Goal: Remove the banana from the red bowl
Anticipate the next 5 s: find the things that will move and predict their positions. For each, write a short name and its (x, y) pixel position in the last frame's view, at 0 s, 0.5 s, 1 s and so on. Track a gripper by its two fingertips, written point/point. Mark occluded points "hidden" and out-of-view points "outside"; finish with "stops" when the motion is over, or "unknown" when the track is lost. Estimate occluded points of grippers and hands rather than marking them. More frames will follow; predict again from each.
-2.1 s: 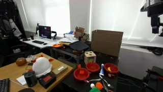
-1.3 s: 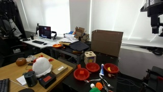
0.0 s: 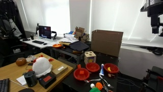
gripper: (155, 34)/(154, 33) (155, 34)/(154, 33) (155, 34)/(154, 33) (155, 34)/(154, 33) (155, 34)/(154, 33) (155, 34)/(154, 33) (148, 33)/(146, 34) (134, 34)/(131, 35) (126, 40)/(121, 41) (122, 42)/(117, 43) (123, 48)/(117, 49)

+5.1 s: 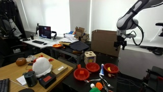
gripper: (123, 50)/(117, 51) (121, 52)/(115, 53) (119, 57)/(113, 58) (119, 62)/(113, 62) (117, 65)/(111, 65) (117, 66)/(111, 67) (116, 66)/(110, 66) (115, 67)/(108, 67) (115, 67)/(108, 67) (116, 69)/(109, 69) (115, 69)/(109, 69)

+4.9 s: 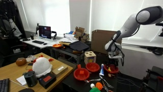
yellow toy banana: (109, 69) (111, 69) (113, 69) (115, 64) (117, 58) (117, 59) (116, 62) (114, 64) (111, 67) (113, 71) (113, 74)
gripper: (116, 69)/(109, 69) (114, 70)/(110, 70) (113, 70)/(111, 69) (114, 64)/(112, 63) (118, 58)/(116, 58) (116, 58)/(114, 58) (116, 60)/(115, 61) (114, 65)/(113, 66) (110, 68)/(109, 69) (113, 71)/(113, 72) (113, 74)/(113, 76)

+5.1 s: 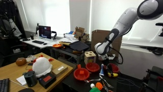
yellow toy banana: (113, 75) (114, 76) (112, 78) (111, 80) stops
gripper: (113, 75)/(113, 76) (114, 76)/(113, 78) (112, 78)/(112, 80) (111, 77)/(110, 79) (107, 66)/(105, 70) (107, 57)/(104, 59) (108, 49)/(104, 50) (108, 43)/(103, 44) (110, 39)/(106, 39) (114, 36)/(110, 37) (116, 33)/(112, 34)

